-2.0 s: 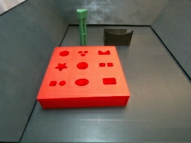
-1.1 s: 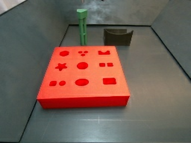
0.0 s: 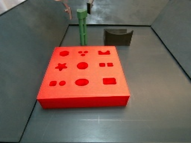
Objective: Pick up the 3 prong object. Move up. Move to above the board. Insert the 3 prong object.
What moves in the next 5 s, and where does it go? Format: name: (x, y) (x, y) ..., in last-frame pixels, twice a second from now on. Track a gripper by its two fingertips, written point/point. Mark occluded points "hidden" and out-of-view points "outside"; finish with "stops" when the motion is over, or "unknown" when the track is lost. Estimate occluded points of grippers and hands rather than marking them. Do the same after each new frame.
green three-prong peg: (83, 26) (83, 26) (83, 26) (83, 26) (84, 26) (83, 19) (82, 7) (81, 0) (81, 0) (83, 0) (85, 2)
gripper: (89, 14)/(72, 19) (90, 15)/(73, 19) (88, 16)/(79, 19) (87, 16)/(80, 18) (88, 16)/(81, 18) (88, 12)/(81, 15) outside outside outside outside outside

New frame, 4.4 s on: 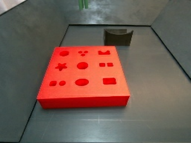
green three-prong peg: (83, 0) (85, 1) (86, 3) (87, 6) (87, 12) (86, 16) (86, 19) (81, 21) (81, 24) (84, 25) (86, 25)
gripper: outside outside outside outside outside outside (92, 3)/outside (81, 10)/(73, 6) (86, 11)/(78, 7) (88, 12)/(80, 8) (91, 15)/(83, 11)

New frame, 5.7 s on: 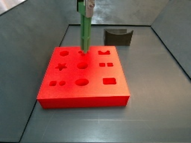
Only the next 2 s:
green three-prong peg: (86, 27) (84, 29) (84, 30) (84, 32) (84, 39)
gripper: (90, 16)/(82, 12) (88, 19)/(81, 15) (88, 20)/(81, 15) (87, 21)/(81, 16) (86, 33)/(81, 29)

